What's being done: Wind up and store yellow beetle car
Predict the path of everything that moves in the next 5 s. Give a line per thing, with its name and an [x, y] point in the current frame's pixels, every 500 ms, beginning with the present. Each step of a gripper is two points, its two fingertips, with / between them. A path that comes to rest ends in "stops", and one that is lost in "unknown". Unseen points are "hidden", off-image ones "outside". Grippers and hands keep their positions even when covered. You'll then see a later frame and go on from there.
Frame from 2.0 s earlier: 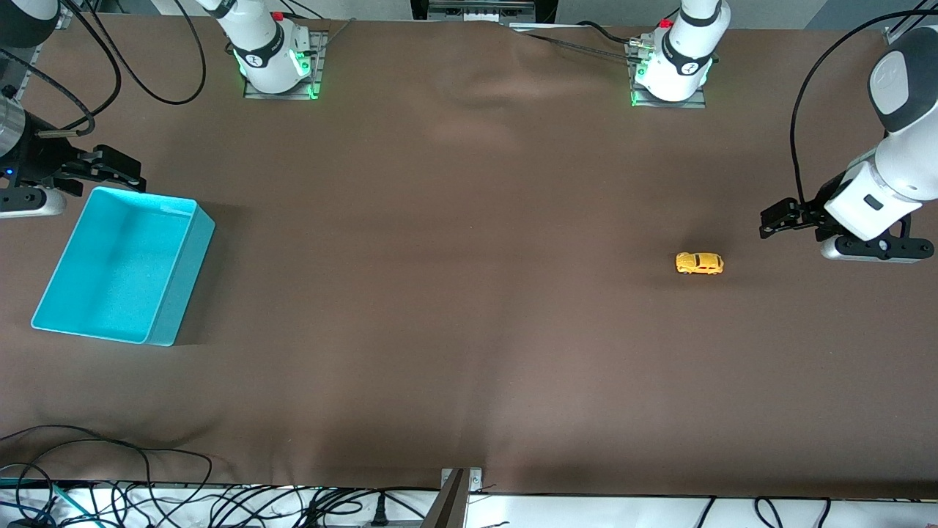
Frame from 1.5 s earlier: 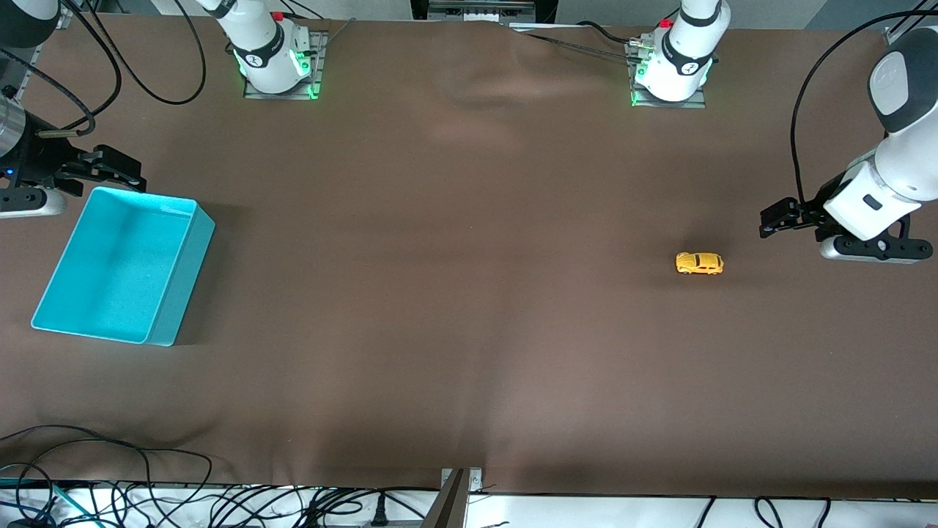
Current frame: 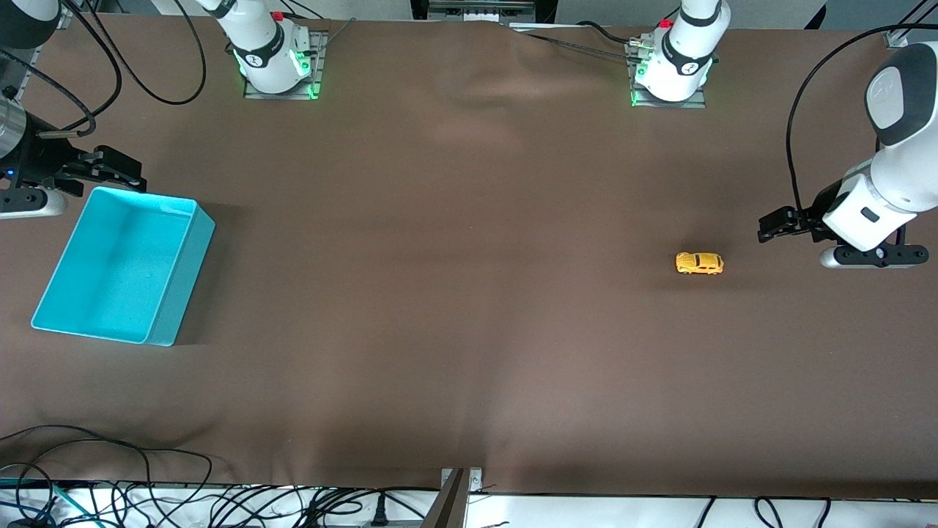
yellow beetle toy car: [699, 264] [699, 264] [699, 264] [699, 264] [699, 264] [698, 268] [691, 270] [661, 266] [650, 262] [670, 264] [705, 269]
robot's left gripper: [762, 237]/[811, 237] [761, 244]/[804, 229] [746, 262]/[759, 223] [728, 275]/[721, 237] [710, 284]/[700, 248] [709, 284]/[699, 251] [698, 277]/[694, 261] [654, 267]/[653, 252] [650, 267]/[647, 252] [672, 268]/[669, 253] [710, 275]/[707, 260]

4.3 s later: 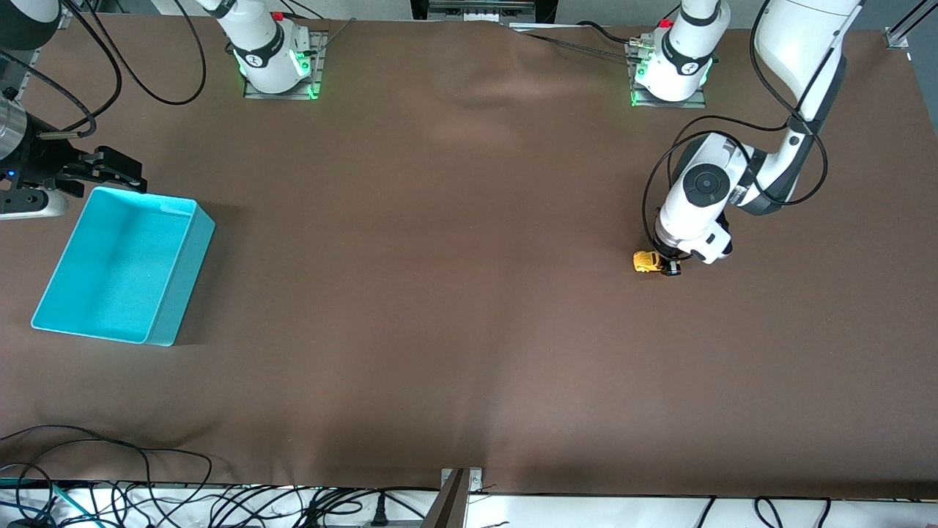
yellow beetle toy car: [657, 263] [694, 267] [726, 271] [733, 272] [737, 273] [735, 273] [658, 269] [484, 265] [280, 266] [232, 268] [237, 270]
robot's left gripper: [660, 267]/[657, 252] [698, 272]/[695, 257] [732, 278]/[729, 263] [737, 278]/[734, 263] [743, 279]/[740, 264] [739, 291]/[734, 262] [740, 294]/[734, 259] [752, 302]/[748, 265] [778, 314]/[786, 273] [796, 318]/[824, 281] [798, 313]/[840, 288]

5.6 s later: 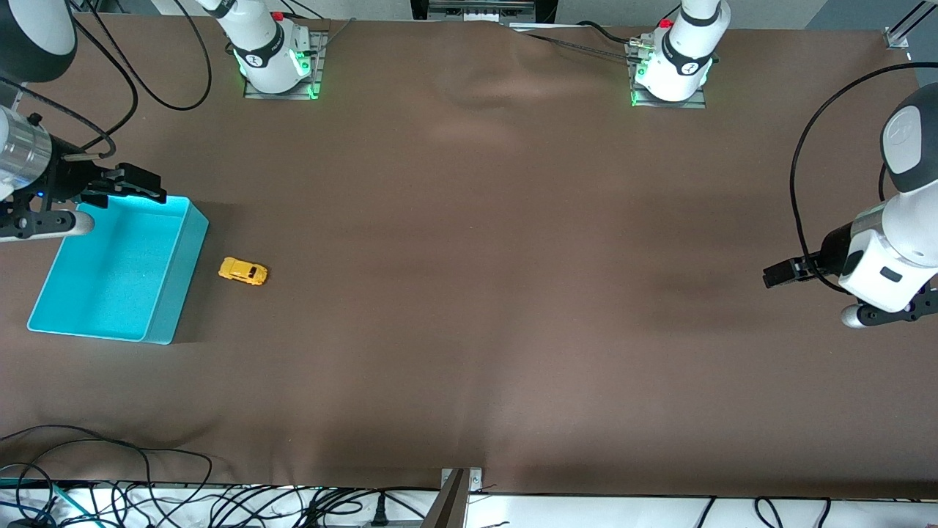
yellow beetle toy car: [243, 271] [243, 271] [243, 271] [243, 271] [243, 271] [243, 271] [243, 271] [243, 273] [243, 273] [224, 261] [192, 242]
robot's right gripper: [108, 202]/[161, 197] [137, 234]/[187, 225] [170, 257]/[210, 232] [189, 268]/[219, 235] [213, 277]/[237, 242] [223, 287]/[243, 253] [229, 290]/[248, 257] [233, 288]/[248, 260] [239, 283]/[247, 267] [236, 269]/[243, 251] [201, 250]/[207, 231]

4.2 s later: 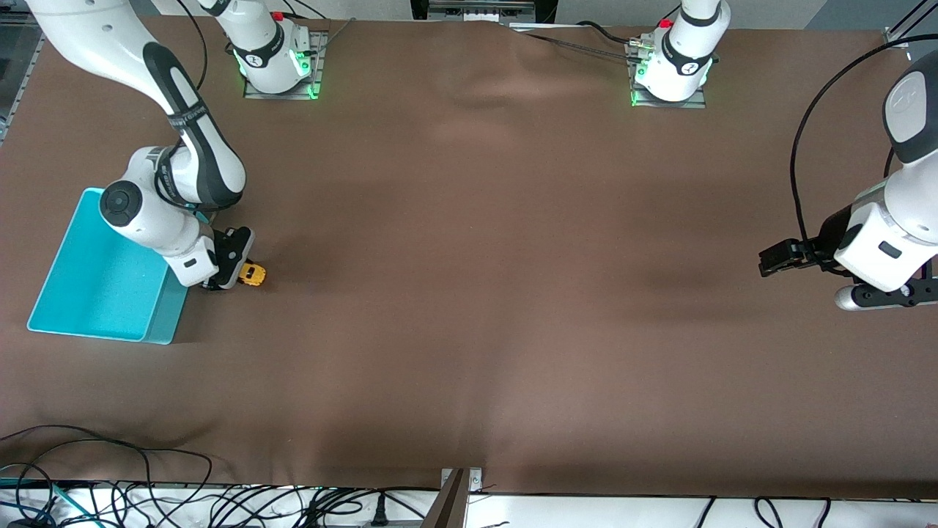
yellow beetle toy car: [242, 271] [210, 253] [178, 235] [160, 235] [143, 236] [135, 235] [138, 233] stops
robot's right gripper: [238, 280]/[246, 263] [227, 261]/[234, 242] [172, 245]/[175, 226] [130, 236]/[130, 217] [133, 242]/[131, 225] [138, 245]/[136, 228] [141, 243]/[139, 226] [139, 248]/[136, 218] [118, 261]/[116, 224] [97, 265]/[110, 223] [99, 237]/[136, 197]

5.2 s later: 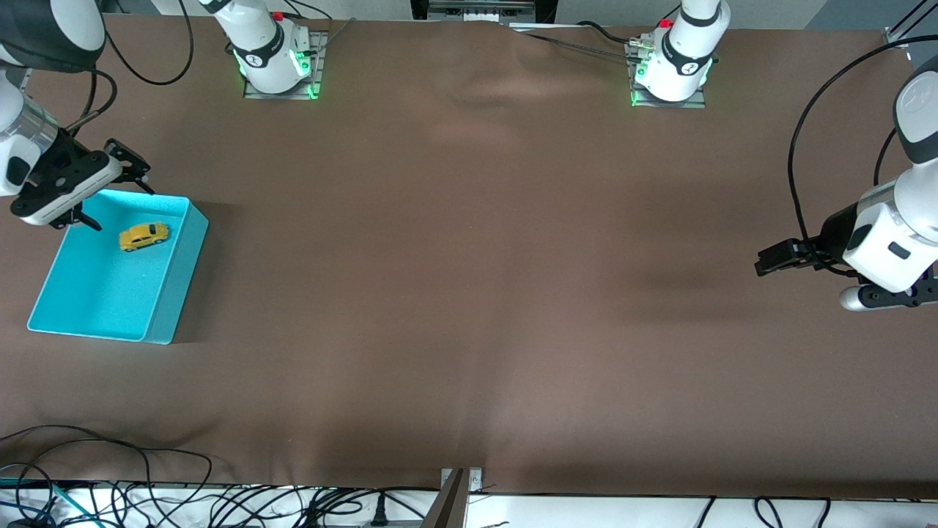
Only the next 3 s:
robot's left gripper: [760, 269]/[812, 264] [760, 267]/[811, 262] [761, 252]/[814, 247] [764, 233]/[818, 228] [762, 210]/[817, 205] [761, 196]/[815, 191] [760, 196]/[814, 191]
robot's right gripper: [100, 226]/[147, 193] [118, 205]/[175, 191] [93, 203]/[152, 195] [95, 199]/[155, 192] stops

